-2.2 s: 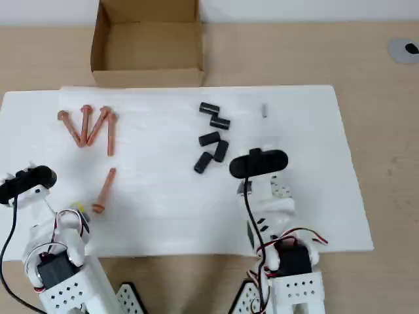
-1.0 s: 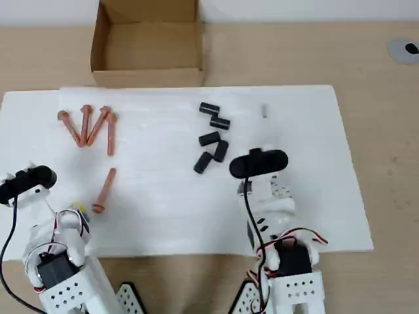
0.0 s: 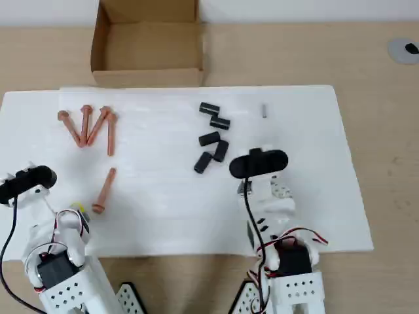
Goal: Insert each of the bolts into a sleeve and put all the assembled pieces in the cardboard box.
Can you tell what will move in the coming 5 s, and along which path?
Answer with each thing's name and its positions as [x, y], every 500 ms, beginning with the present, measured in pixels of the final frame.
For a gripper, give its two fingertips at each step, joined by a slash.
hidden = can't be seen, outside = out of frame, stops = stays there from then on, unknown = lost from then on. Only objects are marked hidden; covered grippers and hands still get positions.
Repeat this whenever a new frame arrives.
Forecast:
left gripper: [43, 187]/[51, 183] [43, 187]/[51, 183] [43, 187]/[51, 183] [43, 187]/[51, 183] [43, 187]/[51, 183] [43, 187]/[51, 183] [43, 187]/[51, 183] [43, 187]/[51, 183] [47, 185]/[55, 182] [51, 184]/[58, 181] [51, 184]/[59, 181]

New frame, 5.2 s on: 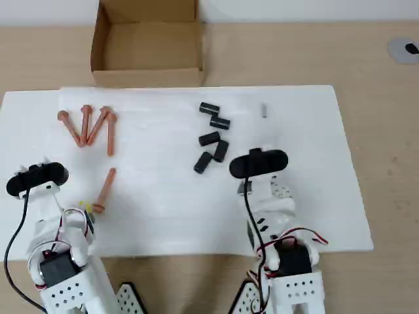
left gripper: [50, 184]/[58, 181] [39, 181]/[46, 178] [28, 166]/[36, 162] [26, 157]/[33, 153] [31, 148]/[38, 144] [38, 137]/[45, 133] [44, 129]/[53, 125] [50, 119]/[63, 113] [55, 121]/[69, 114] [61, 130]/[77, 124] [62, 126]/[74, 120]
right gripper: [261, 148]/[269, 147] [261, 148]/[269, 147] [268, 145]/[276, 144] [265, 130]/[273, 128] [241, 110]/[248, 107] [220, 108]/[227, 104] [218, 112]/[225, 106] [215, 116]/[222, 110] [215, 117]/[221, 111] stops

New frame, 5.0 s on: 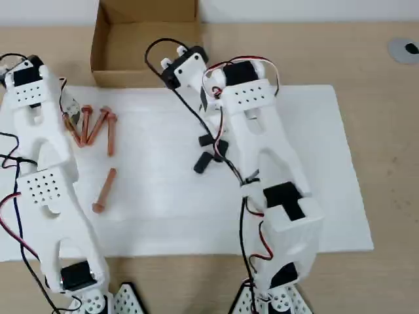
copper-coloured bolt: [71, 129] [67, 129] [56, 119] [49, 132] [55, 159] [57, 167] [59, 173] [60, 177] stops
left gripper: [62, 126]/[74, 120] [60, 124]/[67, 119] [49, 114]/[56, 110] [42, 126]/[49, 122] [48, 153]/[55, 149] [50, 162]/[58, 158] [52, 167]/[60, 163] [53, 171]/[61, 167] stops
right gripper: [213, 119]/[219, 113] [212, 120]/[219, 113] [217, 116]/[227, 105] [215, 114]/[223, 100] [212, 114]/[219, 99] [210, 117]/[218, 100] [209, 122]/[216, 105] [208, 122]/[215, 105] [209, 120]/[216, 103] [206, 123]/[212, 107] [203, 127]/[208, 110]

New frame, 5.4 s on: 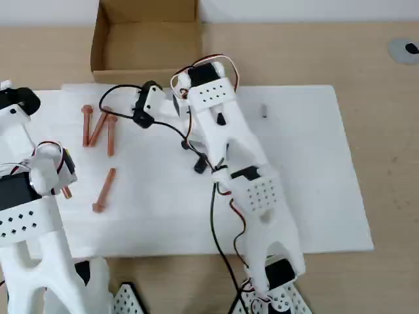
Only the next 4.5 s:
copper-coloured bolt: [60, 179] [60, 180] [61, 183] [61, 183] [62, 185] [63, 188] stops
left gripper: [53, 173]/[61, 169] [53, 173]/[61, 170] [54, 176]/[62, 173] [54, 177]/[62, 174] [56, 178]/[64, 175] stops
right gripper: [200, 130]/[205, 113] [186, 134]/[188, 117] [190, 141]/[192, 123] [197, 142]/[199, 122] [199, 141]/[201, 121] [201, 141]/[202, 121] [203, 142]/[203, 121] [203, 143]/[203, 122] [205, 143]/[205, 122] [207, 143]/[207, 122]

